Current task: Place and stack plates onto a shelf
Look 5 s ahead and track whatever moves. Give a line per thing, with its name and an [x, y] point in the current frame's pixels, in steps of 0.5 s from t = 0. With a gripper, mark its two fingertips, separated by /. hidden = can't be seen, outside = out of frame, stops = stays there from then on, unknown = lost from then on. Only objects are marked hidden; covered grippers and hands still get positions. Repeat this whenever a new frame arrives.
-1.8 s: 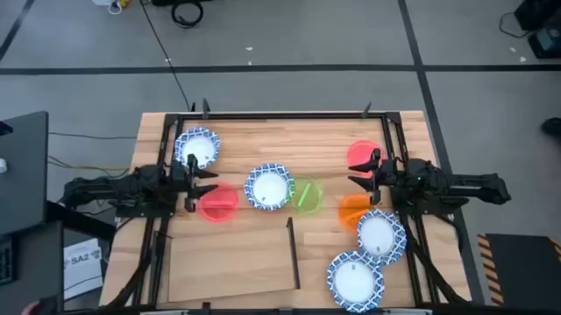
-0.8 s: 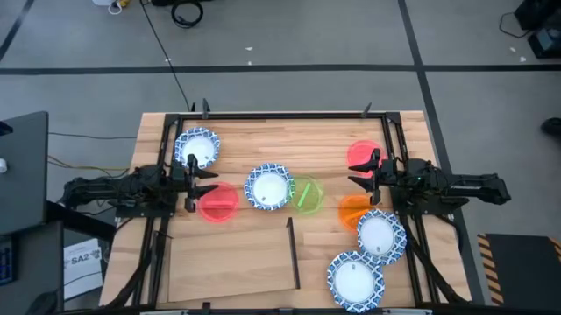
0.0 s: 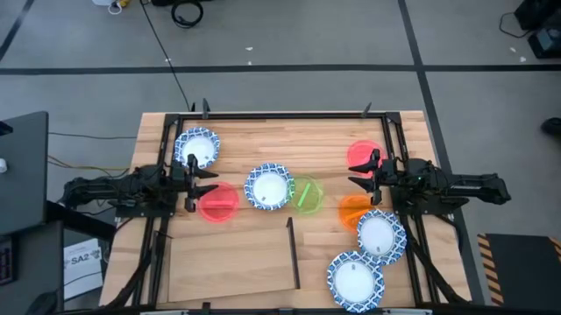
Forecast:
robot's right gripper: [348, 177]/[348, 169] [349, 175]/[349, 166] [349, 175]/[349, 166] [353, 176]/[353, 166] [354, 171]/[355, 157] [361, 156]/[360, 144] [353, 143]/[359, 137] [342, 147]/[353, 143] [341, 160]/[352, 154] [345, 168]/[356, 161] [349, 172]/[357, 165]

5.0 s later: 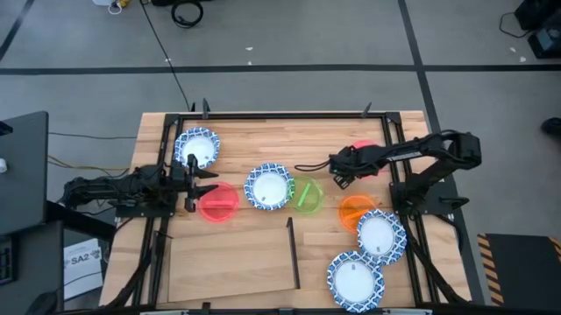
pink plastic plate: [367, 158] [367, 158] [366, 157] [365, 155] [364, 154] [334, 151] [305, 148] [279, 151] [276, 160] [274, 168] [273, 170]
robot's left gripper: [219, 176]/[219, 186] [219, 176]/[219, 186] [219, 176]/[219, 186] [219, 176]/[219, 186] [219, 176]/[219, 186] [218, 174]/[218, 184] [215, 171]/[214, 181] [221, 169]/[221, 180] [247, 167]/[247, 178] [262, 171]/[262, 182] [260, 176]/[259, 187]
robot's right gripper: [349, 172]/[357, 165] [352, 172]/[358, 167] [356, 169]/[358, 168] [357, 169]/[357, 169] [351, 166]/[351, 166] [330, 151]/[330, 151] [305, 150]/[305, 150] [292, 168]/[292, 168] [290, 179]/[290, 179] [290, 183]/[290, 183] [290, 186]/[290, 186]

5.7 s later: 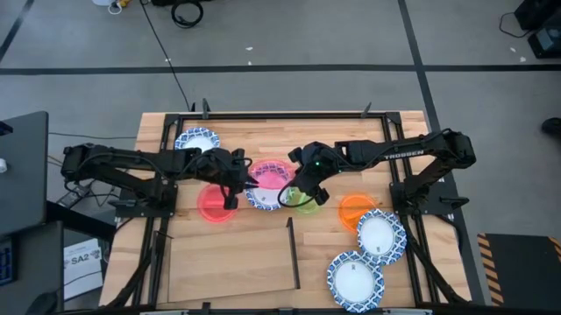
pink plastic plate: [272, 174] [271, 172] [270, 174] [268, 170] [265, 170] [256, 181] [239, 207] [221, 234] [211, 247] [202, 260] [198, 265]
robot's left gripper: [258, 183]/[258, 186] [258, 184]/[258, 185] [259, 183]/[259, 184] [258, 184]/[258, 184] [258, 184]/[258, 184] [251, 197]/[251, 198] [231, 221]/[231, 222] [204, 259]/[204, 260] [198, 272]/[198, 273] [197, 282]/[196, 283] [195, 288]/[195, 289]
robot's right gripper: [289, 186]/[289, 185] [288, 183]/[288, 182] [287, 182]/[285, 179] [282, 179]/[279, 171] [278, 167]/[277, 158] [285, 155]/[285, 145] [292, 145]/[293, 135] stops

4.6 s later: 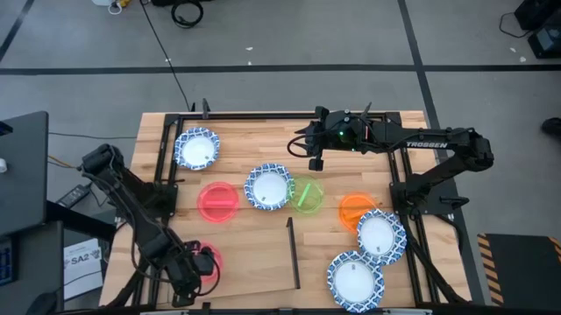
robot's left gripper: [198, 284]/[198, 285] [195, 288]/[195, 289] [195, 286]/[195, 291] [200, 281]/[200, 289] [199, 275]/[199, 287] [204, 271]/[203, 284] [214, 262]/[214, 274] [222, 254]/[221, 266] stops
robot's right gripper: [294, 143]/[295, 133] [294, 143]/[295, 133] [294, 143]/[295, 133] [294, 143]/[295, 133] [294, 143]/[295, 133] [298, 145]/[299, 136] [310, 155]/[311, 147] [314, 166]/[315, 159] [312, 169]/[313, 163] stops

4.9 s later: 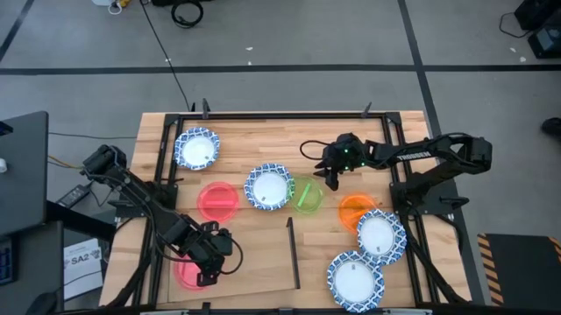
translucent green plate: [304, 195] [304, 195] [304, 196] [304, 196] [303, 197] [301, 190] [299, 182] [296, 175] [298, 165] [296, 155] [292, 146]
blue patterned paper plate: [269, 186] [269, 186] [269, 186] [269, 186] [268, 186] [264, 187] [259, 187] stops
robot's left gripper: [221, 254]/[221, 266] [221, 254]/[221, 266] [221, 254]/[221, 266] [221, 254]/[221, 266] [221, 254]/[221, 266] [221, 254]/[221, 266] [222, 254]/[221, 266] [228, 244]/[228, 256] [239, 195]/[242, 205] [252, 151]/[259, 159] [265, 133]/[271, 139]
robot's right gripper: [313, 174]/[314, 168] [309, 175]/[310, 169] [306, 179]/[307, 173] [306, 179]/[307, 175] [306, 179]/[306, 179] [306, 178]/[306, 178] [304, 168]/[304, 168] [306, 155]/[306, 155] [308, 147]/[308, 146] [309, 138]/[309, 138] [309, 131]/[309, 131]

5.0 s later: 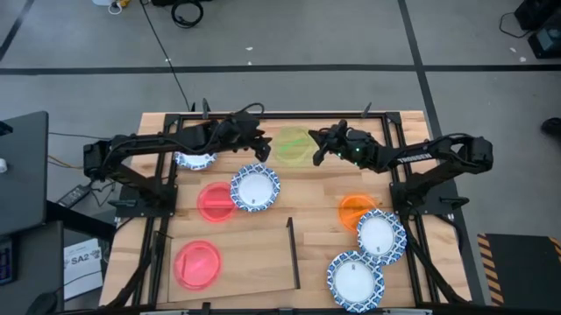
translucent green plate: [292, 146] [290, 143] [289, 139] [288, 139] [287, 140] [288, 142] [286, 142] [280, 144] [261, 164] [232, 205] [202, 251]
robot's left gripper: [265, 133]/[271, 139] [265, 131]/[272, 137] [267, 133]/[270, 136] [268, 134]/[269, 135] [268, 134]/[269, 134] [268, 134]/[268, 134] [268, 133]/[268, 134] [261, 134]/[262, 134] [241, 144]/[242, 144] [216, 194]/[216, 194] [197, 229]/[197, 229]
robot's right gripper: [309, 131]/[309, 131] [308, 128]/[308, 128] [308, 127]/[308, 127] [307, 129]/[307, 129] [305, 133]/[306, 131] [300, 140]/[305, 132] stops

